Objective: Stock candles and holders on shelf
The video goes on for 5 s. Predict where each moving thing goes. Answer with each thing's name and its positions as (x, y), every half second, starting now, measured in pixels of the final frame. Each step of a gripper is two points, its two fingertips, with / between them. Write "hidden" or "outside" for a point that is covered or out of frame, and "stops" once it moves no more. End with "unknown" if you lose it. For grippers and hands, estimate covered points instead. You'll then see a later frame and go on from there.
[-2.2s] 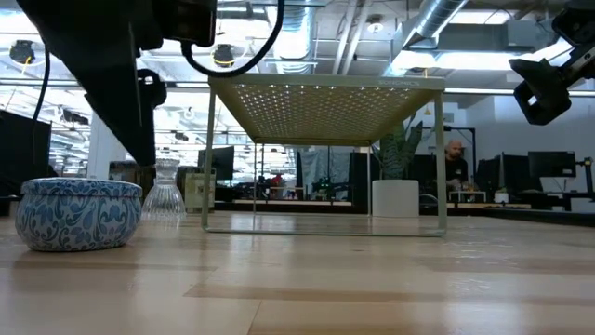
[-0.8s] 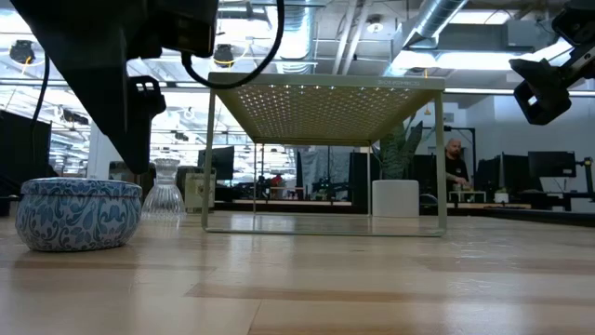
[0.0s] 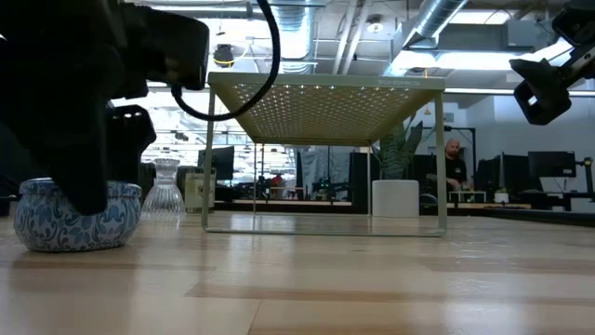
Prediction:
blue patterned candle tin: (77, 215) (82, 213) (78, 171) (125, 59) (173, 6) hidden hidden hidden hidden hidden hidden
robot's left gripper: (127, 222)/(92, 212) (105, 234)/(74, 228) (93, 193)/(75, 179) (110, 67)/(123, 14) (177, 30)/outside (208, 73)/(228, 47) (253, 98)/(270, 83) (262, 118)/(277, 108) (263, 121)/(277, 113) (263, 124)/(277, 117) (266, 124)/(278, 117)

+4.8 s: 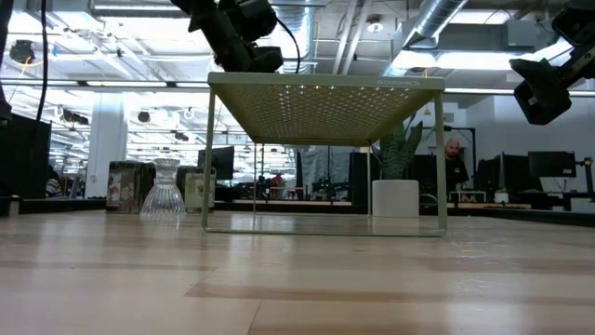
ribbed glass candle holder: (164, 191) (164, 191) (164, 191) (164, 191) (164, 191) (164, 191) (164, 191) (164, 191) (167, 190) (169, 189) (187, 156)
robot's left gripper: (265, 124)/(277, 118) (267, 123)/(280, 116) (266, 111)/(279, 103) (195, 62)/(204, 49) (153, 108)/(171, 103) (162, 116)/(181, 104) (168, 144)/(176, 135) (167, 166)/(174, 164) (166, 172)/(171, 172) (168, 172)/(171, 171) (178, 145)/(184, 142)

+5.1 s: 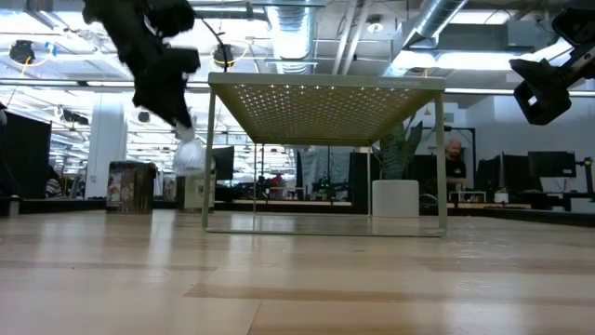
ribbed glass candle holder: (191, 150) (213, 89) (250, 80) (265, 88) (266, 92) (266, 92) (270, 89) (273, 91) stops
robot's left gripper: (182, 131)/(188, 127) (200, 66)/(206, 56) (244, 60)/(249, 49) (263, 77)/(268, 68) (263, 81)/(270, 73) (263, 81)/(270, 72) (267, 79)/(274, 70) (273, 81)/(280, 71) (274, 84)/(282, 75) (274, 84)/(282, 75) (271, 80)/(280, 69)

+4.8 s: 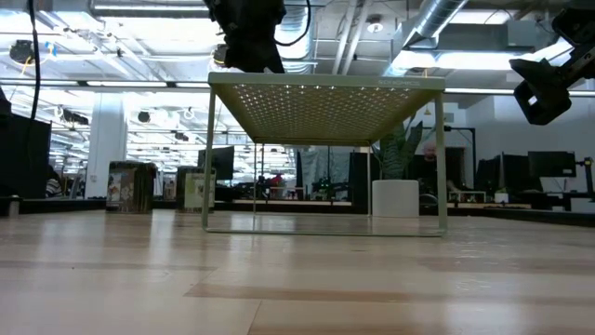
robot's left gripper: (273, 85)/(282, 75) (261, 55)/(270, 40) outside outside outside outside (159, 5)/outside (110, 17)/outside (58, 12)/outside outside outside
robot's right gripper: (566, 19)/(516, 65) (566, 19)/(516, 65) outside outside/(537, 40) outside/(478, 34) outside/(478, 2) outside/(557, 21) outside outside outside outside

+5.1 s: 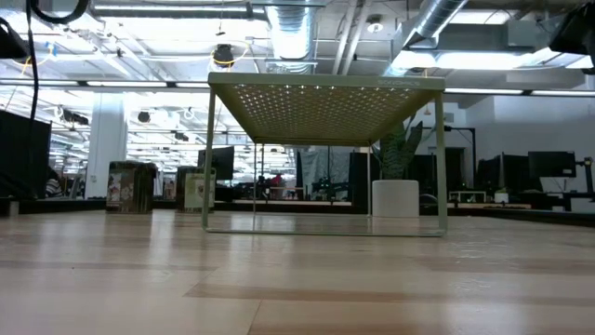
ribbed glass candle holder: hidden hidden hidden hidden (52, 60) (153, 16) (251, 29) (301, 54) (332, 55) (324, 72) (322, 80)
robot's left gripper: outside outside outside outside outside outside outside (294, 38)/(304, 18) (319, 40)/(331, 22) (313, 54)/(325, 38) (314, 62)/(326, 47)
robot's right gripper: outside outside outside outside outside outside/(589, 84) outside/(569, 89) stops

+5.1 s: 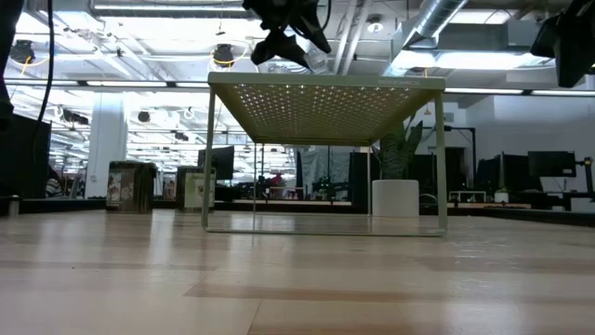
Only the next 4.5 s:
ribbed glass candle holder: (322, 82) (317, 87) (315, 88) (321, 91) (330, 95) stops
robot's left gripper: (315, 65)/(327, 51) (310, 71)/(321, 58) (309, 75)/(320, 61) (309, 75)/(322, 59) (305, 31)/(315, 12) outside (221, 49)/(221, 49) (227, 53)/(227, 53) stops
robot's right gripper: outside/(568, 89) outside/(568, 89) outside/(568, 89) outside/(568, 89) outside/(567, 89) outside/(446, 20) (386, 39)/(386, 40) (360, 90)/(360, 90) (343, 105)/(343, 105) (352, 95)/(352, 95)

